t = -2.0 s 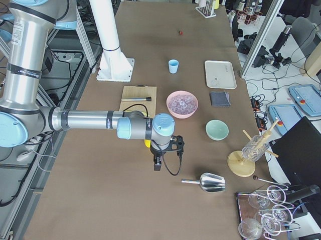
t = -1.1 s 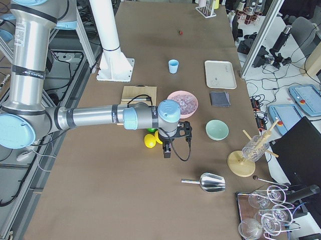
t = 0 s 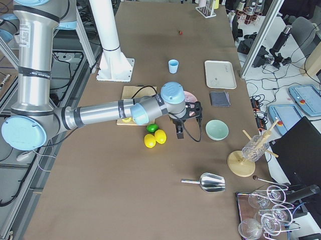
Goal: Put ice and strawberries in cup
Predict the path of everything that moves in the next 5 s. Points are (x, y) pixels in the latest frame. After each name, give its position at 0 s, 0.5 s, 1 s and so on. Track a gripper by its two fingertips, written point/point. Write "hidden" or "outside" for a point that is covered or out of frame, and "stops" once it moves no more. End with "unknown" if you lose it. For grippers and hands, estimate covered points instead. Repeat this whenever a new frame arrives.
clear ice cube: hidden (180, 109) (180, 109) (180, 109) (180, 109) (181, 107) (183, 105) (182, 92) (180, 76) (179, 64) (177, 64)
robot's right gripper: (183, 116)/(183, 132) (187, 100)/(186, 112) (181, 97)/(181, 108) (179, 99)/(179, 109) (180, 101)/(180, 108) (182, 100)/(183, 107) (183, 102)/(183, 105) (184, 95)/(184, 97) (184, 77)/(183, 79) (179, 60)/(178, 62) (177, 56)/(177, 58)

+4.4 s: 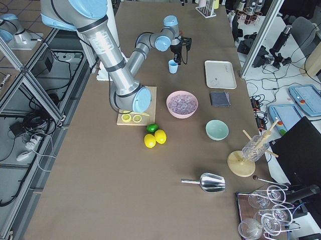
robot's right gripper: (180, 63)/(179, 65) (177, 57)/(176, 59) (177, 57)/(176, 59) (178, 56)/(175, 64) (186, 71)/(185, 80) (186, 89)/(188, 99) (186, 96)/(188, 106) (184, 101)/(187, 110) stops

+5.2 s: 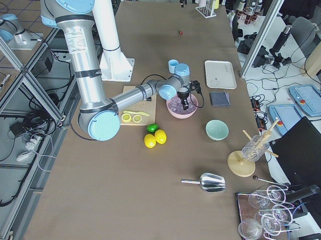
clear ice cube: (186, 109) (185, 102) (184, 94) (183, 86) (180, 77) (177, 69) (174, 61) hidden hidden hidden hidden
robot's right gripper: (182, 104)/(184, 110) (182, 105)/(183, 108) (182, 100)/(183, 103) (183, 83)/(183, 86) (180, 66)/(179, 68) (177, 58)/(177, 60) (175, 56)/(174, 61) (177, 62)/(176, 70) (185, 76)/(186, 85) (190, 90)/(193, 101) (189, 95)/(193, 106)

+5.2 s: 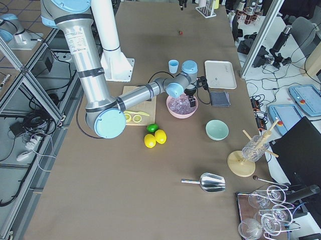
clear ice cube: (187, 106) (187, 106) (187, 106) (187, 106) (187, 106) (185, 95) (184, 82) (182, 71) (179, 66) (175, 61) (173, 58)
robot's right gripper: (187, 96)/(191, 106) (185, 95)/(189, 104) (184, 95)/(187, 105) (183, 97)/(186, 106) (182, 98)/(185, 105) (184, 97)/(185, 100) (185, 84)/(185, 87) (182, 66)/(181, 69) (174, 58)/(173, 60) stops

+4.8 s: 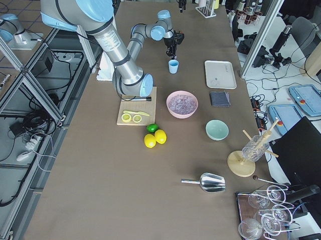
robot's left gripper: (184, 10)/(180, 12) (184, 10)/(180, 12) (184, 10)/(180, 12) (184, 10)/(181, 12) (184, 11)/(181, 14) (183, 19)/(180, 23) (181, 24)/(179, 28) (180, 26)/(178, 30) (180, 28)/(178, 33) (181, 31)/(179, 35) (180, 31)/(179, 35)
robot's right gripper: (174, 58)/(173, 59) (174, 60)/(173, 62) (174, 62)/(173, 63) (176, 59)/(173, 66) (186, 69)/(186, 78) (191, 89)/(194, 100) (179, 125)/(184, 140) (159, 153)/(160, 171) (157, 155)/(157, 173) stops

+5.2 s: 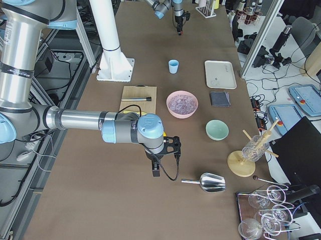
red strawberry: (181, 33) (181, 33) (179, 36) (176, 44) (173, 52) hidden hidden hidden hidden hidden hidden
robot's left gripper: (180, 32)/(178, 35) (180, 33)/(179, 35) (179, 42)/(178, 43) (171, 55)/(171, 55) (169, 59)/(169, 60) (169, 59)/(169, 59) (174, 53)/(174, 54) (185, 33)/(184, 36) (192, 9)/(189, 14) outside/(184, 1) outside

